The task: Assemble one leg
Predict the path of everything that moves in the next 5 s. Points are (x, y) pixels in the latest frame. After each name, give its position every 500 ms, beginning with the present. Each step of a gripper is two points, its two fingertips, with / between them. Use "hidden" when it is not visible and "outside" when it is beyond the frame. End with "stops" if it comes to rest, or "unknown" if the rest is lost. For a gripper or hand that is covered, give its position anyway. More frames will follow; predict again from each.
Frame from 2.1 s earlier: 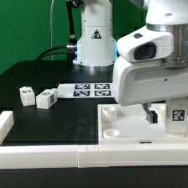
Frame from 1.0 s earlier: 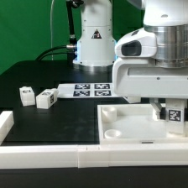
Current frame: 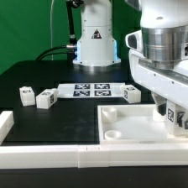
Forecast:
gripper: (167, 114)/(186, 124) (160, 116)/outside (160, 123)/outside (164, 125)/(186, 118) (168, 123)/(183, 120) (170, 120)/(186, 123) (171, 119)/(183, 125) (164, 117)/outside (159, 122)/outside (157, 126)/outside (164, 126)/(183, 121)

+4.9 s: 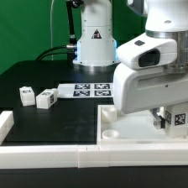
gripper: (161, 127)/(186, 121) (166, 125)/(182, 122) (169, 122)/(186, 125) (172, 121)/(185, 126) (163, 119)/outside (163, 122)/outside (163, 128)/outside (171, 126)/(183, 121) (170, 125)/(186, 123) (170, 123)/(186, 125) (169, 121)/outside

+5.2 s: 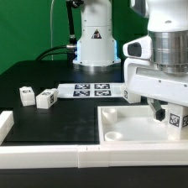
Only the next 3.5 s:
white table leg with tags: (179, 120) (179, 120) (179, 120) (178, 121) (175, 121) (171, 120) (167, 120) (167, 120)
white square tabletop: (144, 127) (144, 127) (144, 127) (143, 127) (141, 126) (139, 125) (136, 125) (136, 125)
gripper: (164, 120)/outside (162, 124)/outside (162, 129)/outside (172, 126)/(184, 122) (171, 125)/(186, 123) (163, 123)/(178, 125) (152, 121)/(186, 128) (150, 121)/(186, 128)

